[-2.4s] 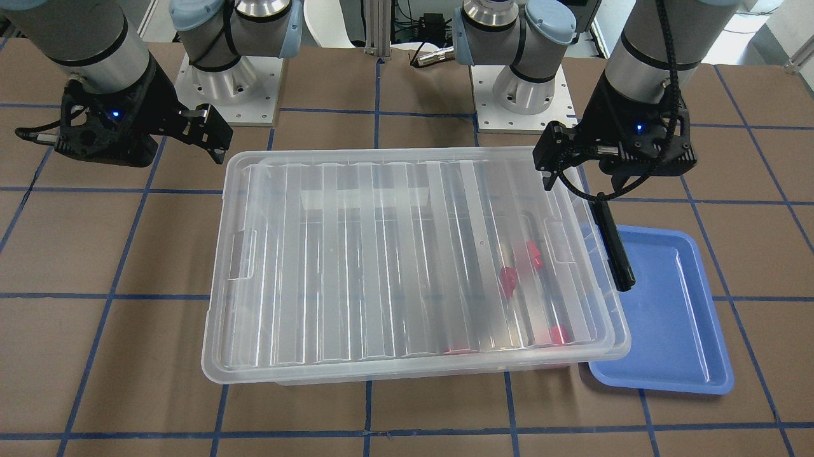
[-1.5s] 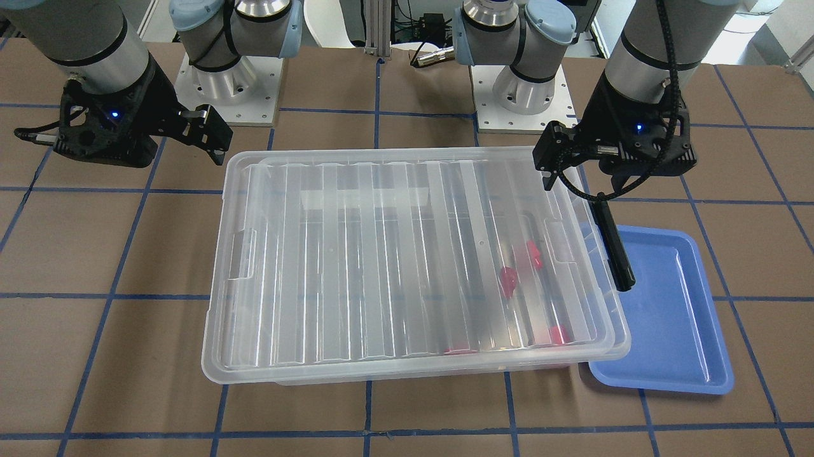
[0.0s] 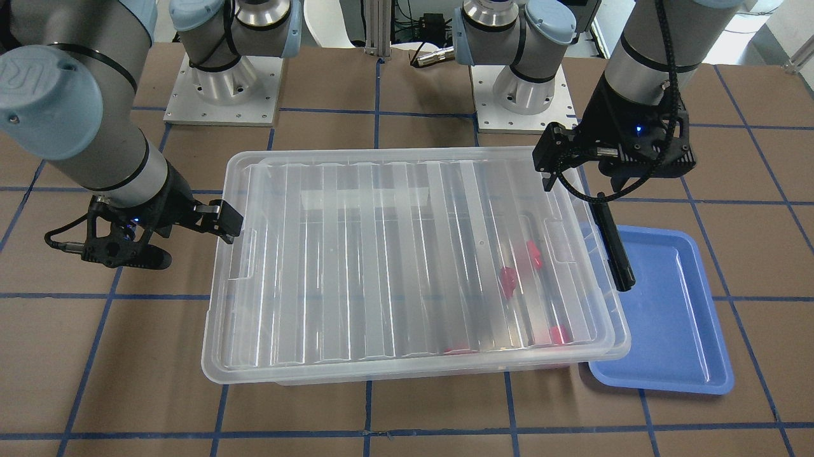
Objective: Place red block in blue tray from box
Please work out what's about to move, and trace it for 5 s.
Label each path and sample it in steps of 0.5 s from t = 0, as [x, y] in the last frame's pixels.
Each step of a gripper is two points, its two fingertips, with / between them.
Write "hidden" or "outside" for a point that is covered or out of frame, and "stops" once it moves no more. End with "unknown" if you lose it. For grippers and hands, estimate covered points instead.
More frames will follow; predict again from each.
clear plastic box lid: [406, 259] [406, 259] [406, 259] [399, 259] [383, 259] [363, 260] [344, 260] [324, 260] [303, 260] [292, 260] [286, 259]
robot's right gripper: [230, 237]/[172, 231] [231, 256]/[174, 250] [230, 264]/[173, 259] [223, 267]/[166, 263] [212, 270]/[154, 265] [187, 272]/[128, 268] [166, 272]/[106, 269] [139, 271]/[78, 269] [119, 270]/[57, 268] [111, 269]/[48, 268] [100, 267]/[36, 266]

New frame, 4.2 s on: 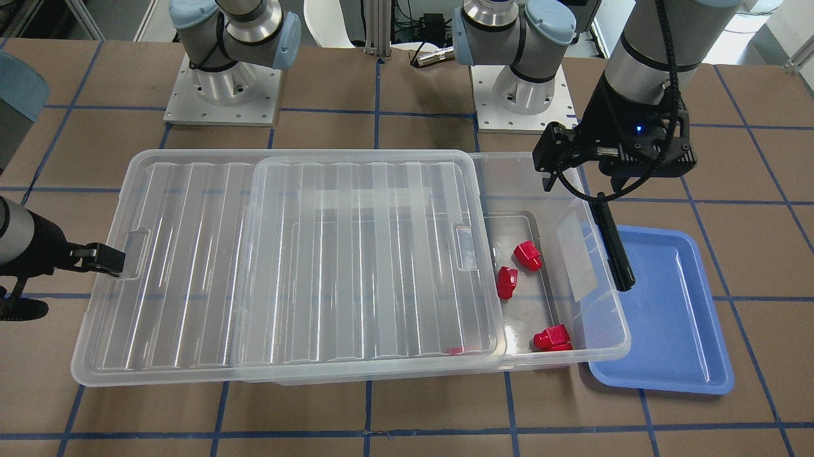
robot's left gripper: [610, 187]/[548, 187] [611, 187]/[548, 186] [605, 187]/[544, 186] [581, 195]/[526, 190] [556, 231]/[505, 224] [539, 244]/[493, 237] [537, 253]/[492, 246] [534, 263]/[490, 256] [531, 274]/[488, 266] [525, 280]/[491, 274] [518, 281]/[502, 279]
robot's right gripper: [115, 270]/[53, 268] [107, 269]/[44, 267] [99, 267]/[35, 266] [93, 263]/[28, 261] [83, 222]/[14, 215] [133, 197]/[66, 187] [175, 184]/[109, 176] [180, 179]/[113, 172] [172, 173]/[103, 165] stops

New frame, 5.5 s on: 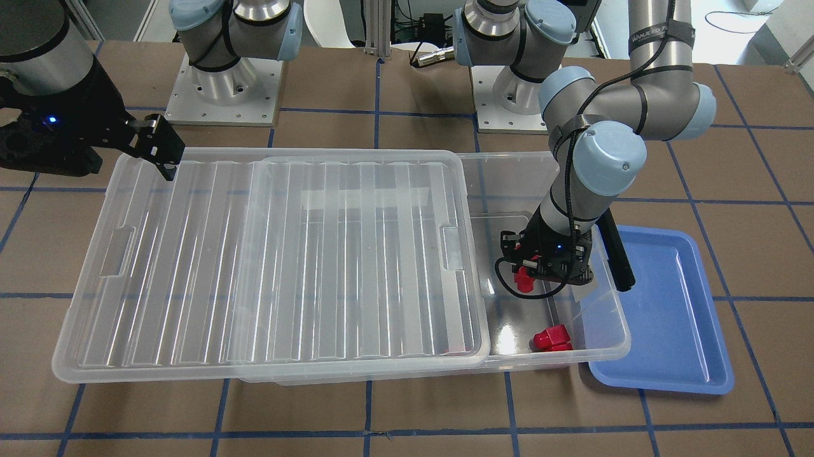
red block: [524, 277] [583, 272] [642, 267] [666, 269] [653, 280] [639, 291] stops
robot's left gripper: [532, 272]/[515, 269] [569, 243]/[549, 241] [659, 237]/[639, 236] [681, 269]/[664, 267] [663, 281]/[647, 279] [659, 285]/[640, 283] [692, 276]/[645, 270] [698, 233]/[641, 225] [604, 201]/[542, 193] [604, 189]/[539, 184] [629, 179]/[564, 179]
robot's right gripper: [170, 176]/[102, 168] [170, 176]/[101, 168] [171, 174]/[102, 166] [169, 177]/[100, 169] [129, 192]/[63, 179] [99, 201]/[35, 186] [73, 230]/[7, 222] [55, 255]/outside [64, 267]/[3, 264] [76, 263]/[17, 261] [82, 259]/[24, 257]

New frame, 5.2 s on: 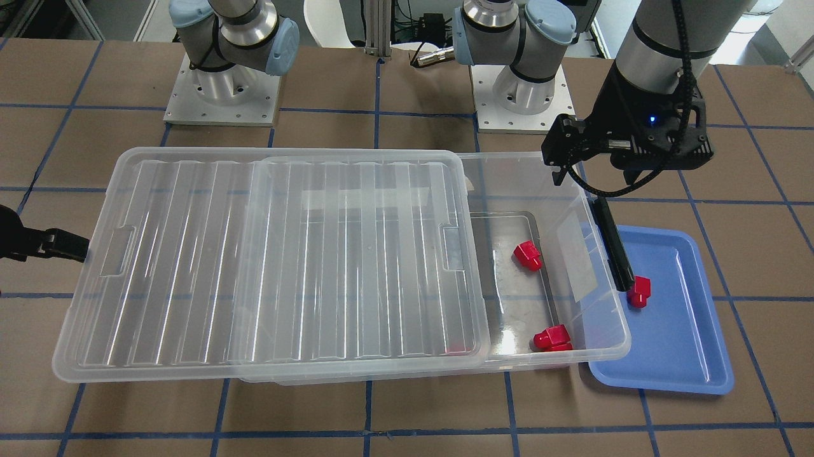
clear plastic box lid: [280, 259] [289, 258] [312, 258] [345, 259] [376, 259] [388, 259] [399, 259] stops
robot's right gripper: [85, 256]/[27, 254] [92, 254]/[35, 251] [113, 254]/[56, 250] [147, 258]/[90, 251] [184, 259]/[127, 250] [199, 259]/[143, 250] [207, 259]/[151, 250] [207, 261]/[150, 252] [182, 240]/[117, 231] [202, 183]/[135, 176] [208, 181]/[141, 175]

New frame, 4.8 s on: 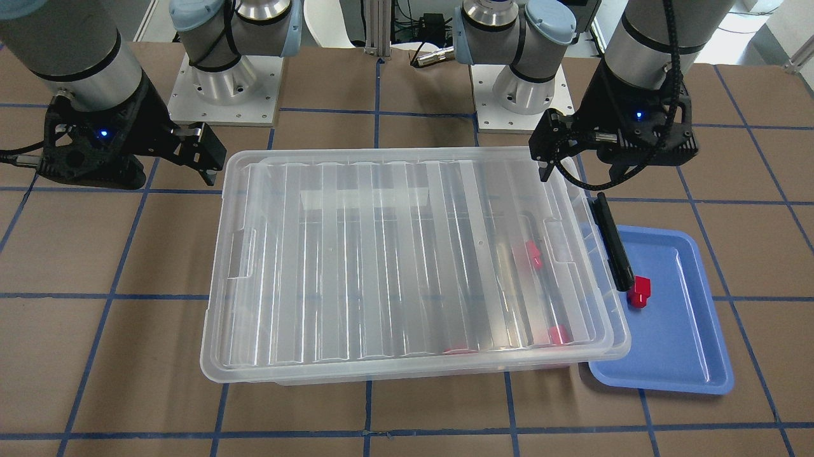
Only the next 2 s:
robot's right gripper: [210, 180]/[143, 174] [212, 178]/[146, 172] [217, 162]/[153, 156] [214, 157]/[148, 151] [211, 156]/[146, 150]

